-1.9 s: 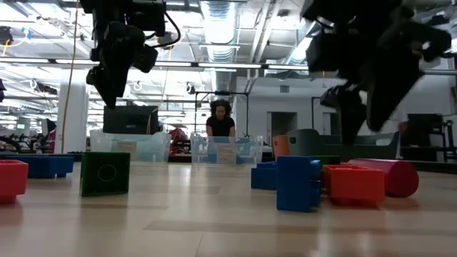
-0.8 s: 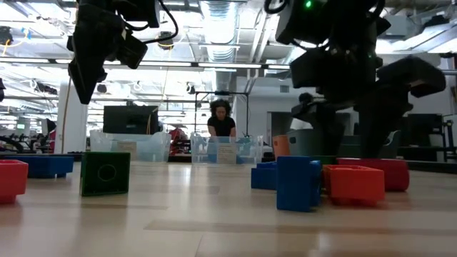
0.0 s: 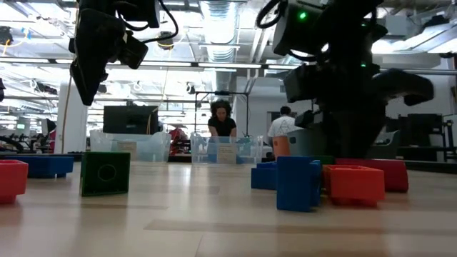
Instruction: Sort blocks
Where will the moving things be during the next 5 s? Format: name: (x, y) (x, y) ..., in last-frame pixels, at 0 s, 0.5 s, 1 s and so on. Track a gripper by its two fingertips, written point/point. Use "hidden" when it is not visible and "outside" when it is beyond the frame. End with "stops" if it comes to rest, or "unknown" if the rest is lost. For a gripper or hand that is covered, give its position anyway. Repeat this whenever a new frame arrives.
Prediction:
small red block: hidden (303, 111) (324, 131) hidden hidden hidden hidden hidden hidden hidden hidden
long blue block: (39, 166) (39, 166) (39, 166) (39, 166) (39, 166) (39, 166) (39, 166) (39, 166) (44, 165) (88, 151) (180, 125)
robot's left gripper: (85, 104)/(89, 94) (108, 106)/(111, 98) (128, 104)/(131, 95) (126, 104)/(127, 95) (112, 102)/(113, 87) (74, 91)/(44, 80) (40, 144)/(8, 141) (61, 147)/(14, 144) (53, 173)/(11, 178) (95, 151)/(84, 151) (208, 112)/(210, 110)
robot's right gripper: (345, 176)/(336, 176) (309, 116)/(307, 117) (316, 135)/(323, 135) (319, 122)/(331, 124) (301, 77)/(309, 85) (296, 68)/(303, 78) (295, 64)/(303, 75) (293, 63)/(301, 74) (294, 63)/(302, 74) (293, 64)/(301, 75) (287, 61)/(298, 73)

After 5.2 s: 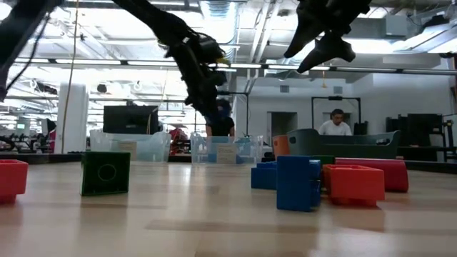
red cylinder: (372, 175) (372, 175) (372, 175) (372, 175) (372, 175) (372, 175) (372, 175) (359, 158) (338, 131) (325, 114) hidden
long blue block: (216, 114) (222, 136) (218, 143) (214, 150) (210, 157) stops
green block: (319, 169) (319, 169) (319, 169) (319, 169) (319, 169) (319, 169) (318, 169) (315, 169) (310, 169) stops
robot's left gripper: (213, 121)/(216, 120) (215, 144)/(219, 143) (210, 132)/(216, 132) (222, 69)/(226, 67) (164, 84)/(167, 77) (125, 69)/(130, 57) (118, 70)/(124, 59) (114, 72)/(117, 62) (121, 76)/(124, 69) (126, 76)/(131, 70) (106, 83)/(105, 68)
robot's right gripper: (287, 58)/(299, 71) (289, 51)/(303, 65) (292, 53)/(306, 67) (298, 56)/(308, 69) (324, 64)/(324, 78) (384, 123)/(369, 134) (391, 187)/(372, 186) (373, 180)/(368, 179) (351, 128)/(350, 128) (324, 131)/(327, 131) (310, 140)/(319, 143)

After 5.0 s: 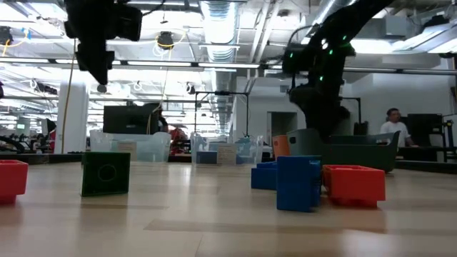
dark green square block: (105, 173) (105, 173) (105, 173) (105, 173) (105, 173) (105, 173) (105, 173) (112, 154) (158, 110) hidden hidden
robot's left gripper: (106, 83)/(105, 68) (103, 97)/(101, 77) (107, 123)/(120, 103) (125, 125)/(136, 116) (112, 140)/(122, 134) (110, 159)/(119, 153) (108, 171)/(113, 168) (108, 171)/(112, 171) (163, 110)/(167, 109) (142, 108)/(146, 107) (140, 130)/(149, 131)
robot's right gripper: (310, 140)/(319, 143) (308, 91)/(319, 96) (307, 82)/(314, 87) (309, 83)/(315, 87) (310, 84)/(315, 88) (311, 84)/(316, 88) (312, 85)/(317, 88) (313, 85)/(318, 89) (301, 73)/(308, 80) (311, 50)/(316, 62) (308, 68)/(316, 78)

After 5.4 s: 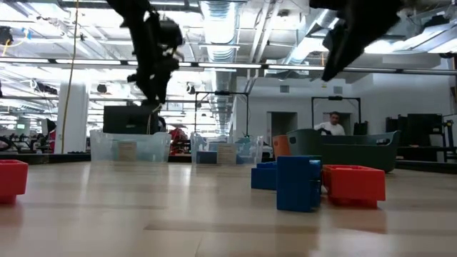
green block: (308, 168) (308, 168) (308, 168) (308, 168) (307, 163) (277, 114) (238, 58) (228, 48) (228, 47) (229, 47) (207, 60)
small blue block: (271, 171) (271, 171) (271, 171) (261, 171) (220, 168) stops
blue block: (267, 178) (267, 178) (267, 178) (267, 176) (268, 168) stops
robot's left gripper: (154, 107)/(162, 106) (164, 77)/(174, 72) (153, 62)/(164, 55) (140, 55)/(152, 48) (136, 55)/(147, 48) (167, 53)/(170, 41) (197, 58)/(199, 49) (220, 57)/(225, 53) (231, 51)/(236, 53) (230, 54)/(234, 54) (219, 63)/(223, 64)
robot's right gripper: (337, 70)/(326, 80) (361, 125)/(333, 126) (329, 120)/(298, 123) (328, 165)/(297, 162) (317, 177)/(305, 173) (274, 107)/(271, 110) (235, 52)/(237, 63) (226, 43)/(228, 54) (224, 42)/(227, 53) (225, 45)/(229, 60) (228, 48)/(237, 76)

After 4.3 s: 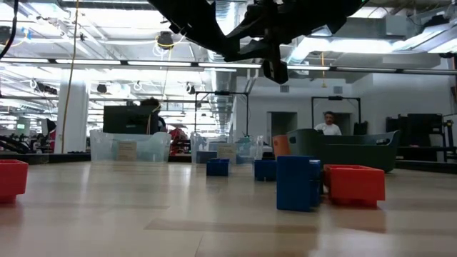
green block: (228, 47) (231, 46) (172, 80) (138, 100) (126, 139) (117, 152) (109, 156) stops
robot's left gripper: (231, 53)/(235, 53) (231, 53)/(235, 53) (179, 85)/(182, 89) (134, 100)/(139, 103) (122, 134)/(131, 136) (134, 109)/(141, 109) (37, 57)/(45, 40) outside outside outside outside
robot's right gripper: (224, 43)/(227, 54) (224, 44)/(233, 71) (242, 49)/(250, 74) (260, 48)/(270, 70) (262, 43)/(274, 66) (267, 54)/(279, 74) (270, 63)/(281, 79) (267, 59)/(276, 77) stops

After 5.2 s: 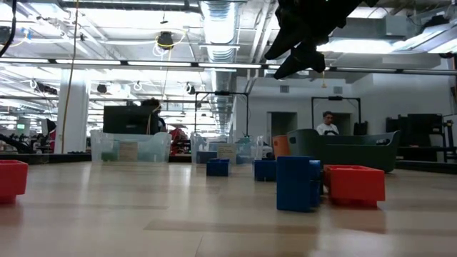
red square block: hidden hidden hidden hidden hidden (81, 75) (173, 32) (207, 12) (245, 4) (247, 11) (247, 16)
robot's left gripper: outside outside outside outside outside (109, 78)/(114, 71) (178, 20)/(181, 13) (209, 7)/outside outside outside (251, 11)/outside
robot's right gripper: (268, 60)/(276, 77) (267, 61)/(276, 78) (267, 61)/(276, 78) (267, 62)/(276, 79) (267, 62)/(276, 79) (264, 56)/(272, 76) (232, 16)/(238, 39) (232, 13)/(239, 33) (232, 9)/(238, 30) (232, 11)/(237, 26) (235, 17)/(236, 24)

